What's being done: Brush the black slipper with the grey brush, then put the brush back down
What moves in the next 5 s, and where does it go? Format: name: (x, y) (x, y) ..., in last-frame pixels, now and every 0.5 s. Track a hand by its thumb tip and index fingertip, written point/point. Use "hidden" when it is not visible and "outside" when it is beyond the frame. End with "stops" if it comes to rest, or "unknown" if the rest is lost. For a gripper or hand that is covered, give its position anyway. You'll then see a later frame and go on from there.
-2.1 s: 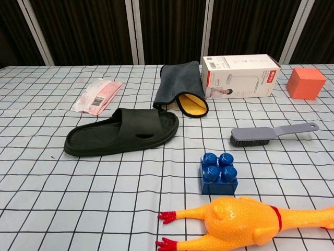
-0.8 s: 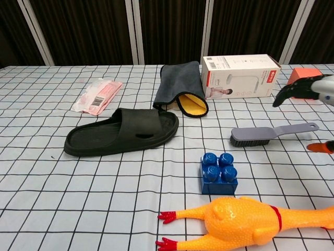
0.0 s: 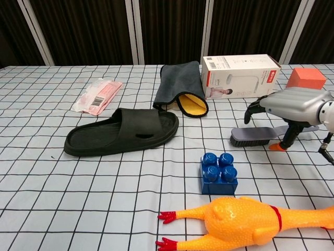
grey brush: (269, 134) (269, 135) (269, 135) (269, 135) (269, 135) (268, 136) (264, 134) (260, 123) (249, 108) (216, 100) (194, 100)
left robot hand: outside outside outside outside outside outside outside outside (61, 157)/(93, 116) (78, 169)/(110, 132) (74, 171)/(104, 138)
right robot hand: (269, 147)/(246, 123) (261, 149)/(242, 128) (258, 148)/(240, 129) (257, 146)/(241, 129) (256, 145)/(242, 131) (254, 146)/(241, 132) (249, 145)/(238, 131) (245, 134)/(233, 120) (234, 119)/(222, 103) (202, 113)/(188, 94) (179, 113)/(166, 94)

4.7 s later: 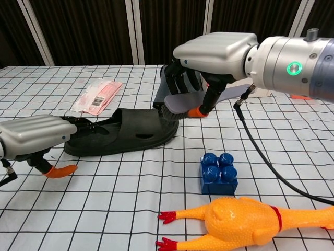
grey brush: (202, 100) (189, 100) (162, 101) (146, 105) (144, 112) (150, 115) (158, 113) (150, 117) (143, 121) (154, 119) (169, 110)
left robot hand: (77, 167)/(109, 133) (72, 173)/(102, 141) (71, 171)/(101, 140) (71, 171)/(101, 139) (72, 171)/(101, 139) (73, 170)/(102, 139) (74, 170)/(102, 139) (77, 170)/(104, 139) (78, 170)/(105, 139) (76, 170)/(103, 139) (78, 170)/(104, 135)
right robot hand: (188, 113)/(175, 95) (172, 112)/(160, 94) (143, 112)/(133, 94) (128, 116)/(120, 97) (128, 122)/(120, 104) (135, 125)/(128, 108) (144, 123)/(137, 107) (135, 127)/(128, 110) (128, 132)/(120, 115) (139, 130)/(132, 112) (153, 122)/(147, 104)

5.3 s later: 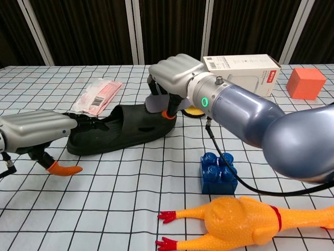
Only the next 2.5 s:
grey brush: (178, 102) (220, 104) (269, 115) (292, 122) stops
left robot hand: (82, 169)/(109, 129) (51, 149)/(78, 87) (22, 142)/(47, 77) (23, 144)/(47, 81) (19, 144)/(43, 79) outside
right robot hand: (162, 113)/(156, 96) (202, 113)/(195, 96) (250, 124)/(243, 108) (274, 127)/(261, 110) (272, 119)/(248, 96) outside

